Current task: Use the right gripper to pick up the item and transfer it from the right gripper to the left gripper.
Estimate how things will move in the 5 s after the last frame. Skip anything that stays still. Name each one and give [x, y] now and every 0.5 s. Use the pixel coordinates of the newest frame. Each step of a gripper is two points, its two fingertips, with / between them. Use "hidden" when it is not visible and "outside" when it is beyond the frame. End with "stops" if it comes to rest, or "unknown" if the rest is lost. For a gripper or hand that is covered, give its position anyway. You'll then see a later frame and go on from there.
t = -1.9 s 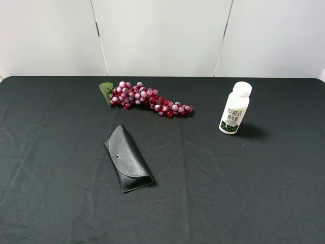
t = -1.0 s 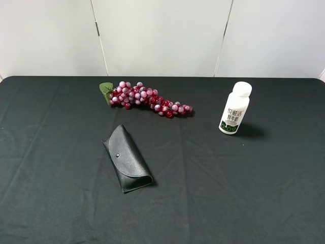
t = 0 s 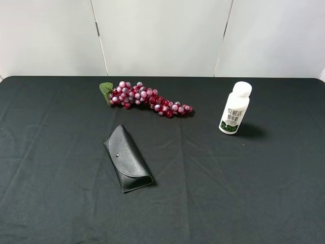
white milk bottle: [235, 108] [235, 108] [235, 108] [235, 108] [235, 108] [235, 108] [234, 108] [236, 105] [241, 96] [245, 80] [233, 61]
right gripper: outside outside [237, 76]/[282, 73] [225, 91]/[266, 88] [218, 106]/[256, 102] [221, 106]/[253, 103] [223, 107]/[250, 105] [226, 104]/[250, 102] [230, 95]/[255, 94] [233, 78]/[261, 79] [221, 53]/[249, 60]

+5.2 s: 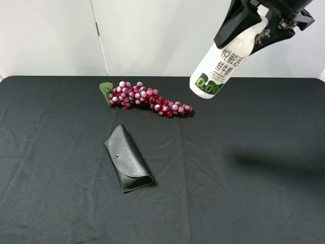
white milk bottle: [229, 55] [198, 67] [183, 68] [179, 67] [176, 66] [175, 65] [172, 61] [166, 58] [159, 56] [154, 52] [154, 51]
left gripper: outside outside outside outside outside [45, 108]/[19, 65] [107, 102]/[75, 61] [138, 89]/[107, 57] [168, 77]/[139, 52] [180, 69]/[154, 50] [179, 69]/[154, 50]
right gripper: [217, 45]/[245, 54] [188, 56]/[216, 59] [174, 55]/[203, 54] [170, 53]/[199, 52] [167, 51]/[197, 51] [166, 50]/[196, 50] [163, 45]/[192, 46] [157, 38]/[186, 43] [151, 32]/[180, 39] [146, 26]/[175, 34] [146, 25]/[175, 34]

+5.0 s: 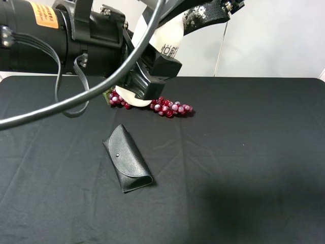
white milk bottle: [154, 51] [155, 54] [153, 55] [153, 55] [153, 55] [153, 55] [153, 55] [151, 64] [148, 72] [140, 80] [93, 79]
left gripper: [179, 69]/[154, 50] [180, 73]/[155, 53] [177, 74]/[153, 54] [177, 74]/[153, 54] [177, 74]/[153, 54] [177, 74]/[153, 54] [177, 74]/[153, 54] [174, 83]/[150, 62] [171, 93]/[146, 71] [163, 101]/[138, 78] [117, 95]/[96, 70]
right gripper: [146, 25]/[175, 34] [151, 30]/[182, 38] [176, 34]/[215, 40] [202, 22]/[242, 24] [216, 15]/[256, 15] outside outside outside outside outside outside

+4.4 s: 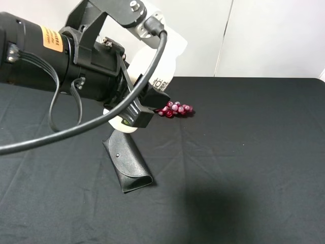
white milk bottle: [146, 80] [98, 79] [53, 79] [34, 94] [27, 111] [35, 124] [39, 127] [47, 134] stops
left gripper: [168, 102]/[143, 79] [123, 95]/[101, 71] [79, 90]/[61, 65] [58, 103]/[37, 82] [49, 118]/[25, 101] [55, 130]/[30, 117] [57, 130]/[29, 121] [62, 127]/[25, 126] [62, 125]/[23, 124] outside outside

